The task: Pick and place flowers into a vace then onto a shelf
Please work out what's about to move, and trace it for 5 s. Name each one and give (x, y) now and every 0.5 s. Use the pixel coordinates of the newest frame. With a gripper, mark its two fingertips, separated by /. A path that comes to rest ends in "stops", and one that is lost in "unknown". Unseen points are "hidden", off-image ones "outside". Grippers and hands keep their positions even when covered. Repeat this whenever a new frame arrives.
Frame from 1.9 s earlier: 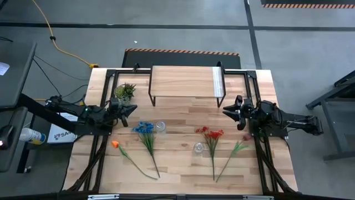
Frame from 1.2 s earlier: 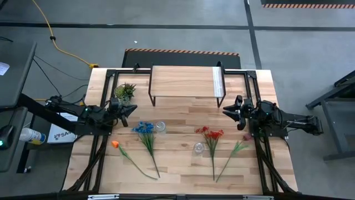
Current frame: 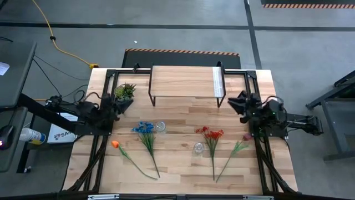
robot's left gripper: (133, 100)/(133, 100) (117, 98)/(116, 99) (118, 119)/(117, 120) (114, 147)/(113, 148) (115, 153)/(116, 154) (129, 164)/(130, 164) (132, 167)/(133, 167) (130, 165)/(132, 165) (128, 162)/(136, 162) stops
robot's right gripper: (228, 101)/(228, 98) (279, 94)/(276, 89) (279, 80)/(276, 73) (265, 65)/(263, 58) (258, 57)/(258, 49) (268, 54)/(268, 46) (271, 55)/(271, 47) (270, 56)/(270, 48) (270, 56)/(271, 49) (270, 56)/(271, 49) (272, 62)/(271, 54)

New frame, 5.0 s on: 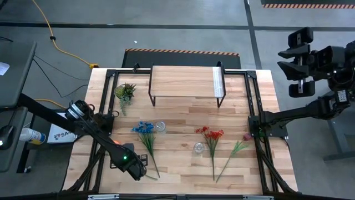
orange tulip: (131, 160) (131, 160) (134, 159) (135, 158) (133, 156) (131, 153) (132, 149) (144, 136) (154, 124) (163, 112) (170, 107)
robot's left gripper: (128, 164)/(136, 163) (129, 164)/(137, 163) (133, 162)/(136, 162) (134, 163)/(135, 163) (134, 162)/(134, 162) (134, 162)/(134, 162) (129, 155)/(130, 155) (143, 146)/(144, 146) (156, 133)/(156, 134) (162, 115)/(163, 115) (170, 112)/(171, 113)
robot's right gripper: (272, 62)/(271, 54) (271, 63)/(270, 55) (268, 64)/(268, 57) (267, 65)/(266, 58) (267, 65)/(266, 58) (267, 65)/(266, 58) (263, 68)/(263, 60) (238, 82)/(237, 76) (206, 103)/(204, 99) (192, 117)/(188, 112) (186, 115)/(181, 107)

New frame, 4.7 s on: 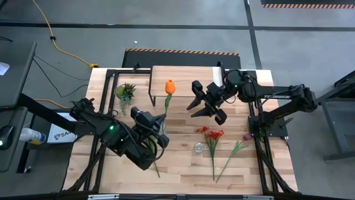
orange tulip: (167, 108) (171, 107) (175, 106) (180, 104) (181, 104) (181, 104) (182, 103) (182, 102) (181, 101) (184, 93) (187, 86)
robot's left gripper: (165, 114)/(166, 114) (173, 111)/(174, 112) (175, 112)/(176, 112) (177, 112)/(178, 113) (181, 112)/(181, 113) (181, 112)/(181, 112) (180, 111)/(181, 112) (180, 111)/(181, 113) (179, 111)/(183, 114) (178, 108)/(187, 120) (163, 109)/(172, 120)
robot's right gripper: (189, 115)/(185, 109) (183, 114)/(177, 106) (182, 114)/(177, 106) (181, 112)/(176, 104) (180, 111)/(176, 103) (180, 110)/(176, 104) (178, 108)/(178, 107) (177, 107)/(177, 107) (177, 105)/(177, 105) (176, 102)/(176, 102) (185, 92)/(185, 92)

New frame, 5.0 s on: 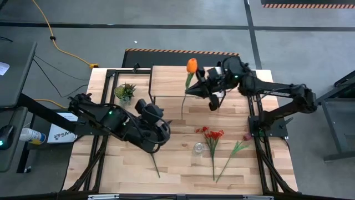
orange tulip: (187, 86) (219, 95) (234, 111) (256, 127) (269, 135) (245, 127) (221, 118) (206, 117) (205, 126) (204, 135) (199, 137)
robot's left gripper: (163, 109)/(172, 120) (156, 113)/(163, 123) (156, 114)/(163, 123) (156, 114)/(163, 123) (156, 113)/(163, 122) (156, 113)/(163, 122) (156, 112)/(163, 121) (156, 112)/(163, 121) (156, 112)/(163, 121) (155, 121)/(160, 131) (152, 130)/(156, 140)
robot's right gripper: (185, 92)/(185, 92) (213, 102)/(213, 102) (223, 114)/(223, 114) (252, 137)/(252, 137) (260, 148)/(260, 148) (226, 136)/(226, 136) (206, 117)/(206, 117) (203, 111)/(203, 111) (207, 127)/(207, 127) (202, 137)/(202, 137) (195, 136)/(195, 136)

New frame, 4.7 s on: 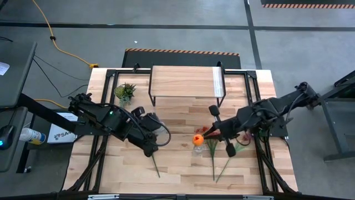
orange tulip: (204, 139) (196, 136) (197, 132) (195, 136) (196, 136) (194, 136) (192, 138) (192, 138) (192, 139) (192, 146) (190, 141)
robot's left gripper: (154, 125)/(158, 135) (150, 134)/(153, 144) (144, 138)/(146, 148) stops
robot's right gripper: (199, 138)/(199, 138) (193, 133)/(193, 133) (196, 132)/(196, 132) (195, 135)/(195, 135) (196, 134)/(196, 134) (196, 136)/(196, 136) (193, 138)/(193, 138) (194, 140)/(194, 140) (194, 143)/(194, 143) (194, 147)/(195, 145) (194, 149)/(196, 145)

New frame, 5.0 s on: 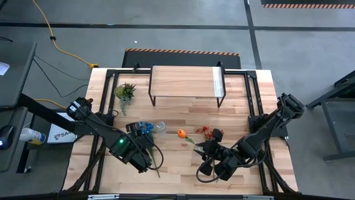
robot's left gripper: (143, 136)/(145, 146) (143, 136)/(145, 146) (143, 136)/(145, 146) (137, 144)/(140, 154) (131, 158)/(139, 164) (145, 163)/(154, 164) (149, 162)/(158, 161) (146, 156)/(154, 154) (147, 156)/(156, 155) (148, 157)/(156, 156) (153, 156)/(154, 156)
robot's right gripper: (194, 149)/(196, 145) (195, 153)/(196, 149) (197, 158)/(198, 155) (194, 176)/(194, 172) (192, 156)/(193, 151) (200, 134)/(203, 131) (210, 130)/(212, 126) (212, 132)/(214, 128) stops

